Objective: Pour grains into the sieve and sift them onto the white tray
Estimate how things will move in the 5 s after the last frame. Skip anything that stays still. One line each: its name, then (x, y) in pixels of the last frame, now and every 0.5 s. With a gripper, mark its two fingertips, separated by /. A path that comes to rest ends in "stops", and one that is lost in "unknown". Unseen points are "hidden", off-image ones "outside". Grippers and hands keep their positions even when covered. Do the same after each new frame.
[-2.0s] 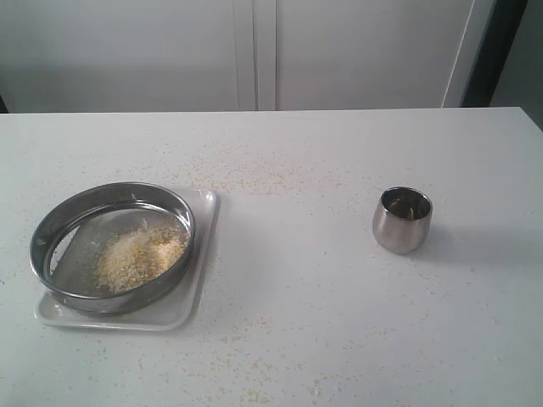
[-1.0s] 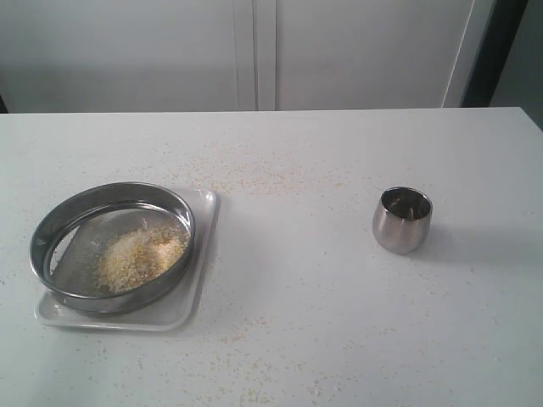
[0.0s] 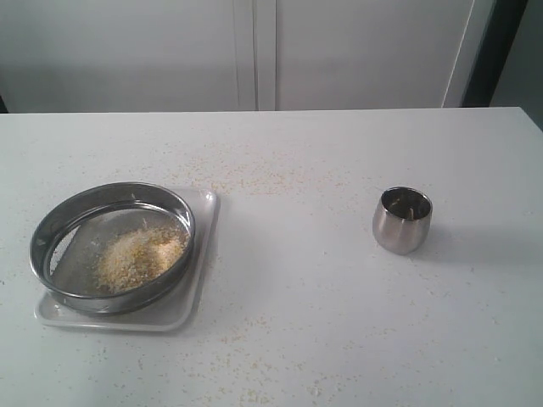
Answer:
round metal sieve: (113, 248) (113, 248) (113, 248) (113, 248) (113, 248) (113, 248) (113, 248) (114, 247) (116, 244) (110, 231) (104, 219)
robot's left gripper: outside outside outside outside outside/(7, 186) (10, 213)/(44, 207) (34, 232)/(65, 227) (40, 247)/(67, 242) (48, 243)/(61, 240) (40, 236)/(53, 234) (42, 221)/(54, 217)

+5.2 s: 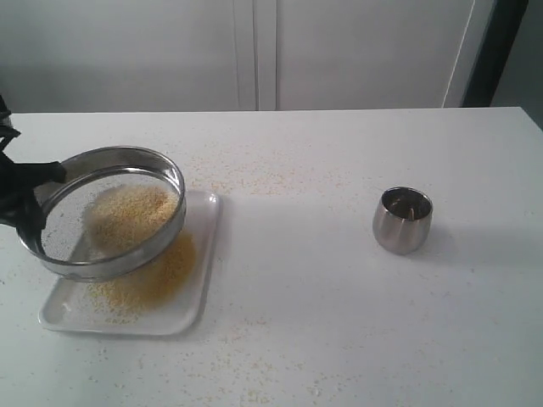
round metal sieve: (102, 214) (106, 218) (110, 225) (115, 223) (121, 225) (129, 235) (131, 228) (133, 220) (139, 213) (138, 210) (127, 221)
robot's left gripper: (38, 222)/(50, 217) (34, 226)/(46, 222) (42, 231)/(49, 229) (57, 233)/(65, 231) (54, 234)/(62, 232) (53, 236)/(61, 233) (63, 230)/(71, 228) (67, 227)/(74, 224) (78, 225)/(85, 222) (69, 224)/(77, 221) (60, 227)/(68, 225)

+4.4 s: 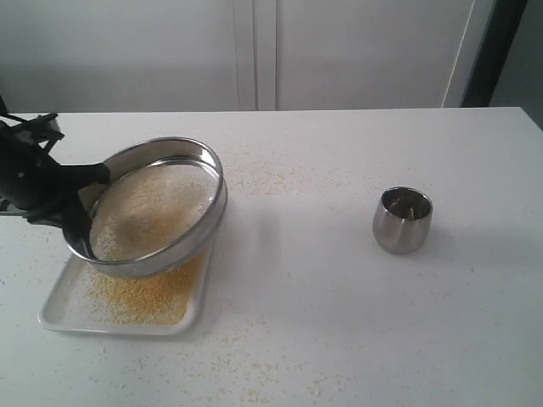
round metal sieve: (145, 207) (122, 220) (139, 223) (124, 220) (123, 221) (123, 222) (127, 225) (131, 228) (134, 230) (128, 229) (122, 228)
robot's left gripper: (78, 220)/(86, 217) (60, 229)/(68, 227) (62, 228)/(70, 226) (71, 229)/(79, 227) (57, 237)/(65, 234) (59, 225)/(67, 223) (48, 227)/(56, 225) (77, 217)/(85, 215) (54, 231)/(62, 229) (69, 229)/(77, 228) (62, 226)/(70, 224)

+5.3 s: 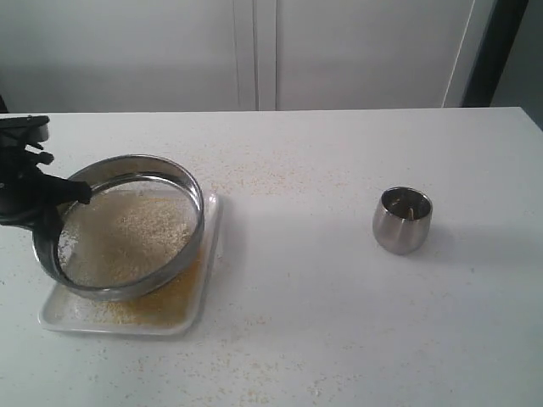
round metal sieve: (119, 227) (128, 224) (112, 214) (115, 217) (140, 216) (142, 217) (125, 221) (127, 218) (136, 225) (113, 228) (120, 227)
robot's left gripper: (48, 221)/(56, 220) (62, 225)/(70, 222) (65, 225)/(73, 223) (38, 220)/(46, 218) (59, 223)/(68, 222) (51, 208)/(59, 207) (70, 212)/(78, 212) (45, 215)/(53, 214) (64, 222)/(72, 221) (53, 230)/(61, 228) (46, 225)/(55, 223)

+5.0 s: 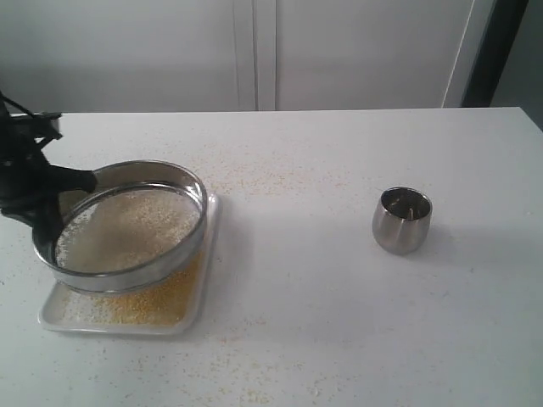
round metal sieve: (120, 227) (116, 225) (111, 225) (105, 225) (132, 228) (107, 229) (149, 237) (197, 253) (246, 268) (290, 280) (317, 282)
robot's left gripper: (46, 225)/(55, 223) (59, 229)/(67, 227) (52, 223)/(60, 222) (47, 222)/(55, 221) (60, 220)/(68, 219) (42, 225)/(50, 223) (84, 225)/(92, 225) (144, 240)/(152, 241) (186, 251)/(193, 252) (224, 240)/(232, 241) (259, 232)/(267, 234)

